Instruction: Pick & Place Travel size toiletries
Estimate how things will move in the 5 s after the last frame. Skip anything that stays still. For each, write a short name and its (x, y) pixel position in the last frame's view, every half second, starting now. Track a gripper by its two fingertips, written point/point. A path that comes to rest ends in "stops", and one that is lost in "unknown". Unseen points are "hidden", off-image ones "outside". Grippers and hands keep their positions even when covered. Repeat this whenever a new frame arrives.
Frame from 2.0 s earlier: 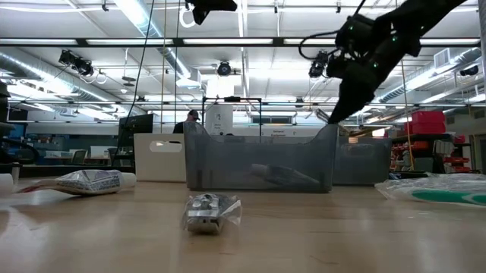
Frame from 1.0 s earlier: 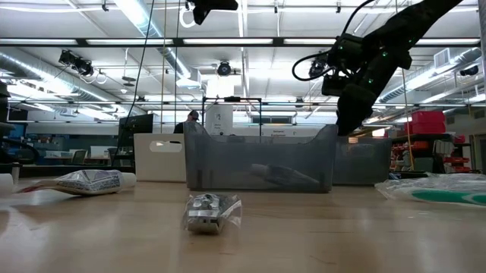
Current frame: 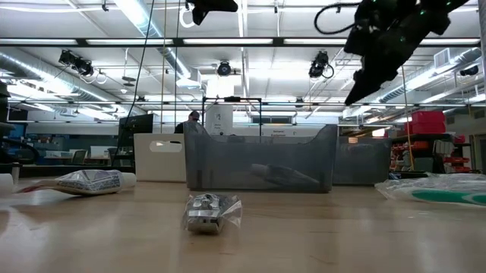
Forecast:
robot's left gripper: (236, 9)/(236, 9) (219, 9)/(219, 8) (200, 25)/(200, 25) (166, 46)/(165, 46) (143, 38)/(142, 37) (118, 45)/(118, 45) (108, 63)/(107, 63) (81, 77)/(81, 77) (72, 92)/(62, 89) (31, 119)/outside outside
robot's right gripper: (351, 98)/(347, 103) (351, 80)/(349, 83) (349, 69)/(349, 69) (368, 52)/(368, 52) (382, 33)/(382, 33) stops

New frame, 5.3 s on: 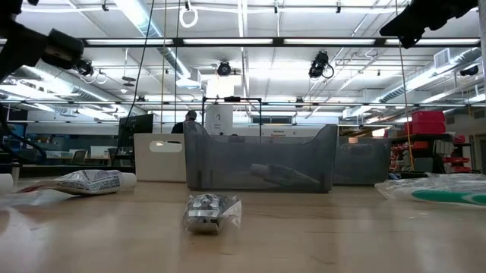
white toothbrush in clear wrapper: hidden hidden hidden hidden hidden hidden hidden hidden (39, 120) (114, 115) (141, 121)
robot's left gripper: outside outside outside outside outside outside outside outside (67, 110)/(52, 110) (122, 120)/(113, 120) (146, 127)/(140, 127)

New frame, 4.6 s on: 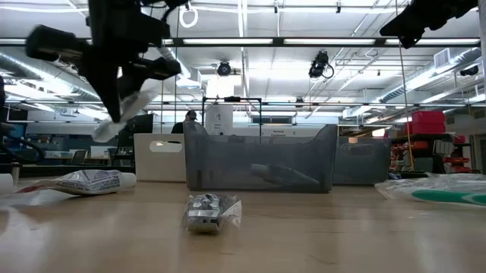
white toothbrush in clear wrapper: (125, 114) (143, 122) (154, 118) (172, 103) (196, 92) (160, 111) (83, 144) (57, 148) (58, 148) (61, 148) (109, 108)
robot's left gripper: (127, 121)/(119, 121) (147, 127)/(141, 127) (162, 125)/(158, 125) (174, 100)/(170, 99) (206, 93)/(206, 92) (181, 99)/(179, 97) (68, 162)/(61, 162) (89, 142)/(82, 142) (59, 151)/(51, 150) (31, 178)/(22, 177) (131, 103)/(125, 101)

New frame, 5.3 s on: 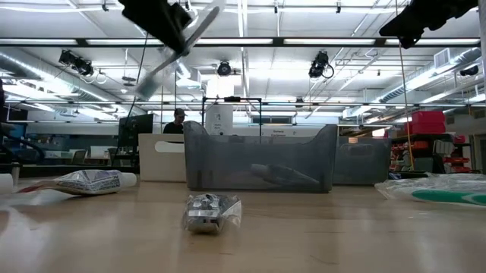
white toothbrush in clear wrapper: (179, 51) (111, 71) (151, 67) (191, 63) (225, 63) (235, 73) (244, 84) (254, 96) (257, 110) hidden hidden
robot's left gripper: (186, 53)/(182, 51) (118, 76)/(112, 72) (171, 60)/(167, 57) (217, 56)/(216, 55) (226, 58)/(228, 58) (234, 70)/(236, 69) (247, 84)/(248, 83) (258, 92)/(259, 92) (260, 108)/(262, 108) (259, 108)/(264, 107) (256, 104)/(261, 103)

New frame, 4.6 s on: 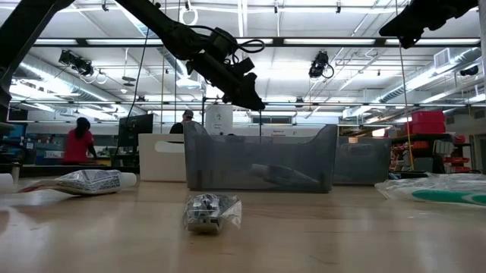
robot's left gripper: (259, 108)/(264, 107) (255, 99)/(259, 98) (248, 84)/(248, 83) (242, 75)/(242, 75) (219, 65)/(218, 65) (188, 62)/(187, 62) (145, 54)/(143, 54) (136, 56)/(118, 56) (130, 87)/(87, 86) (132, 117)/(89, 118) (132, 111)/(86, 113)

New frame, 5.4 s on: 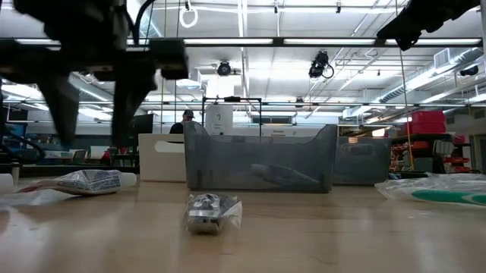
toothpaste tube with white cap: (82, 183) (80, 182) (76, 182) (72, 183) (69, 179) (67, 166) (65, 153) (75, 134) (133, 96) (209, 51) (253, 43)
robot's left gripper: (116, 143)/(70, 146) (110, 156)/(63, 159) (100, 183)/(54, 182) (94, 186)/(48, 185) (86, 186)/(62, 185) (88, 183)/(68, 183) (98, 166)/(77, 166) (81, 137)/(59, 137) (144, 95)/(125, 96) (221, 41)/(208, 43) (258, 42)/(253, 41)

